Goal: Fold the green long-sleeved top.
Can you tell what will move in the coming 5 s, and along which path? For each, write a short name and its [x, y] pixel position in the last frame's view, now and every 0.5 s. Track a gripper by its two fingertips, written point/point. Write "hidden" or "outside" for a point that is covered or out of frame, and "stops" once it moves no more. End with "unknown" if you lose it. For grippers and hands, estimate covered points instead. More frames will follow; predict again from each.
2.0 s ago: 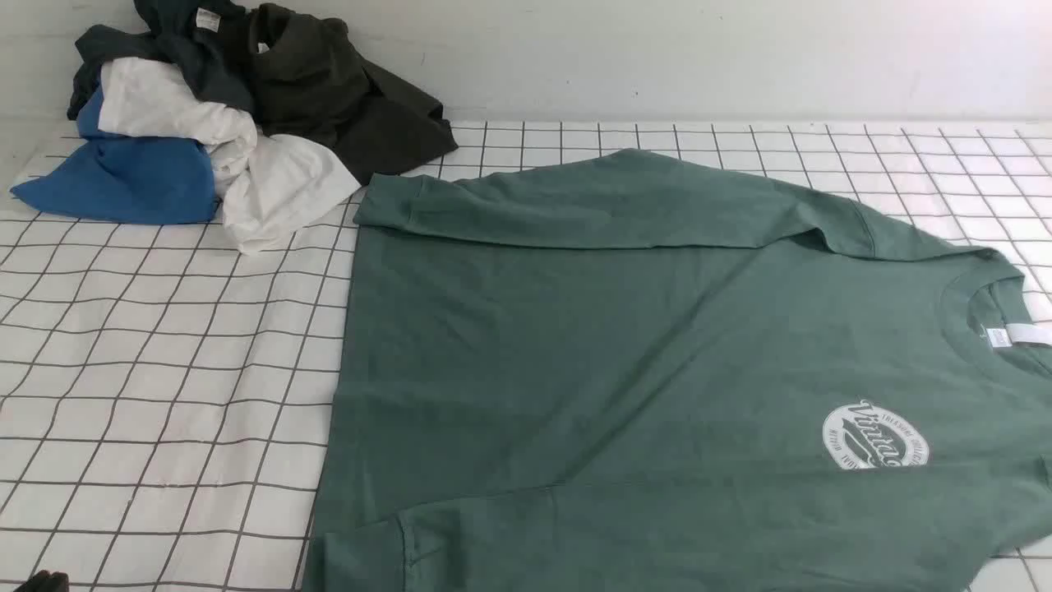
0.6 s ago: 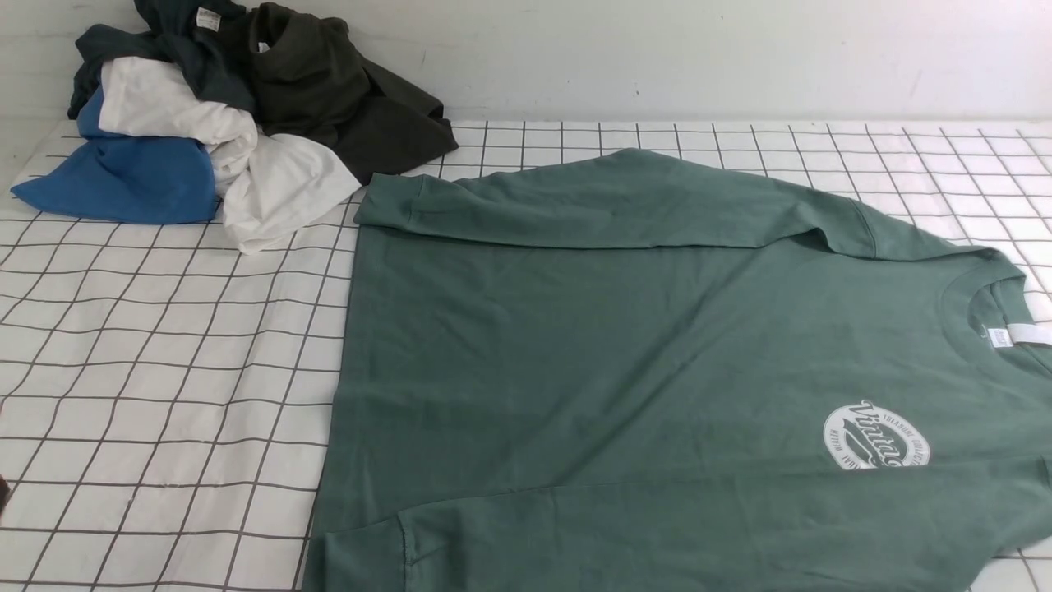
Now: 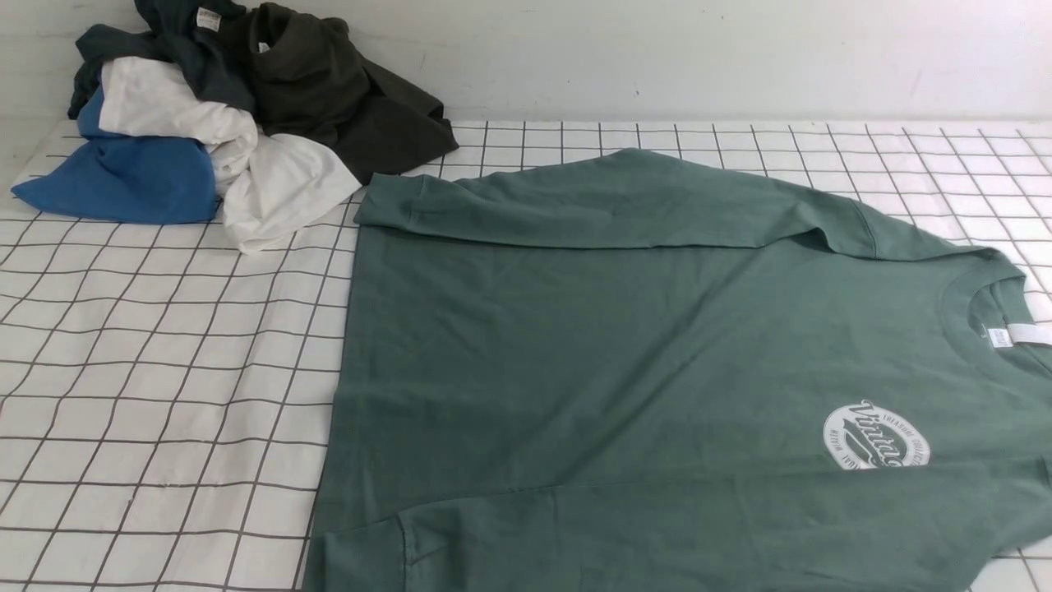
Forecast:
robot's left gripper: outside [204, 391]/[204, 391] [300, 540]/[332, 549] [354, 540]/[357, 541] [398, 231]/[399, 231] [383, 251]/[403, 258] [376, 202]/[410, 202] [362, 206]/[387, 204] [398, 189]/[398, 189] [409, 126]/[409, 126] [393, 41]/[394, 41]
robot's right gripper: outside outside [867, 487]/[867, 487] [861, 482]/[862, 482] [869, 484]/[869, 484] [865, 476]/[866, 476] [867, 451]/[868, 451] [867, 450]/[868, 450] [864, 448]/[865, 448] [864, 452]/[865, 451] [861, 484]/[862, 484]

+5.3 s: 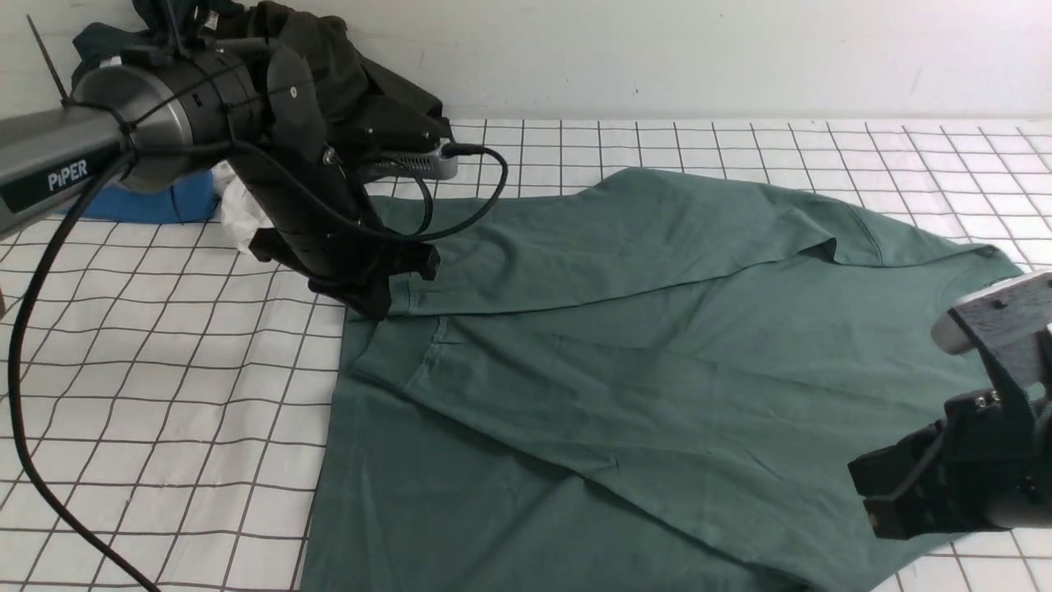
green long-sleeved top: [659, 396] [659, 396] [659, 396] [658, 402] [657, 405] [657, 405] [667, 393] [672, 383] [664, 386] [635, 310] [643, 292]
robot's left gripper: [388, 309]/[388, 309] [344, 283]/[382, 284] [372, 273]/[373, 273] [333, 363]/[334, 363] [334, 374]/[380, 387] outside [307, 557]/[308, 560] [230, 451]/[232, 454] [222, 468]/[223, 471] [277, 240]/[280, 242] [360, 192]/[371, 196]
robot's right gripper: [860, 478]/[861, 477] [857, 465]/[858, 465] [855, 465]/[856, 464] [855, 465]/[856, 464] [853, 454]/[854, 454] [844, 500]/[845, 499] [853, 533]/[854, 532] outside/[931, 546] [896, 551]/[898, 532] [902, 230]/[904, 227] [810, 221]/[821, 211]

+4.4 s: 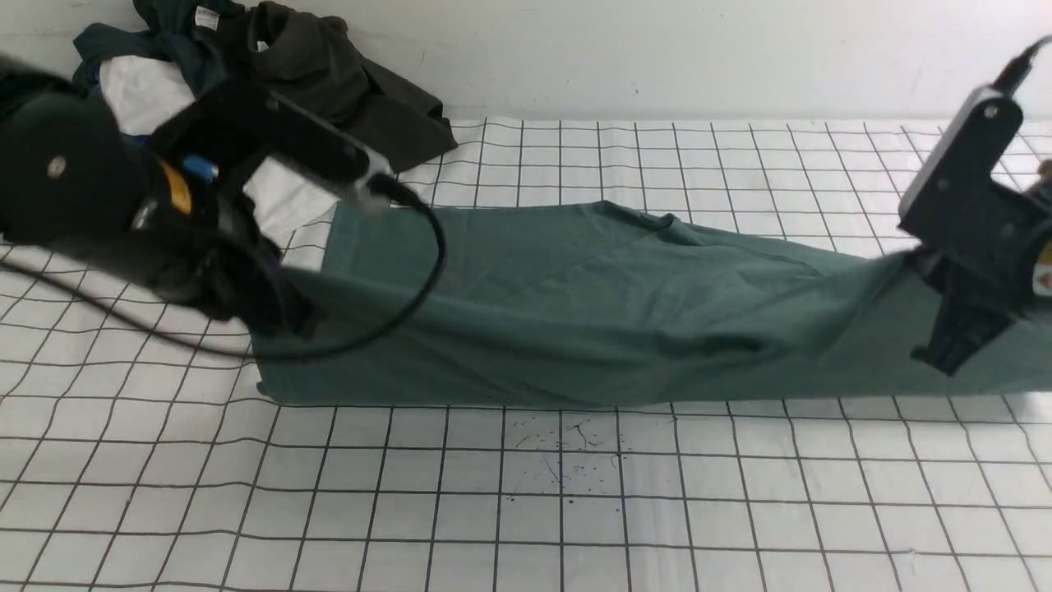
green long-sleeved top: [634, 312] [642, 294] [645, 286] [643, 289] [640, 292] [639, 293] [642, 293] [673, 291] [665, 292] [611, 299] [593, 301]
robot's left gripper: [265, 292]/[268, 294] [359, 182]/[365, 184] [338, 116]/[376, 125] [464, 268]/[468, 269] [415, 328]/[418, 329] [274, 196]/[278, 198] outside/[1, 319] [31, 457]/[37, 459] [151, 457]/[156, 458] [163, 460]/[169, 461] [164, 460]/[170, 461]
robot's right gripper: [922, 265]/[924, 262] [811, 224]/[818, 217] [794, 199]/[805, 193] [661, 216]/[661, 216] [785, 76]/[785, 76] [986, 162]/[1007, 162] [940, 343]/[997, 350] outside [635, 153]/[638, 152] [432, 226]/[453, 225] [444, 291]/[461, 286]

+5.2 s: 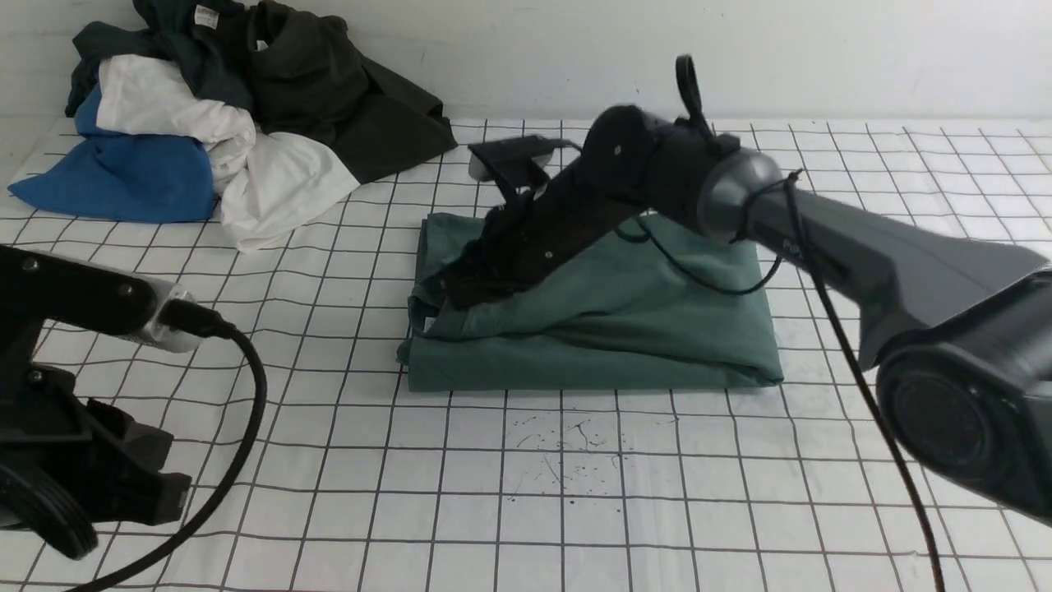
robot's left gripper: [158, 454]/[164, 455] outside outside outside outside outside outside outside outside stops
robot's right gripper: [448, 296]/[456, 293] outside outside outside outside outside stops

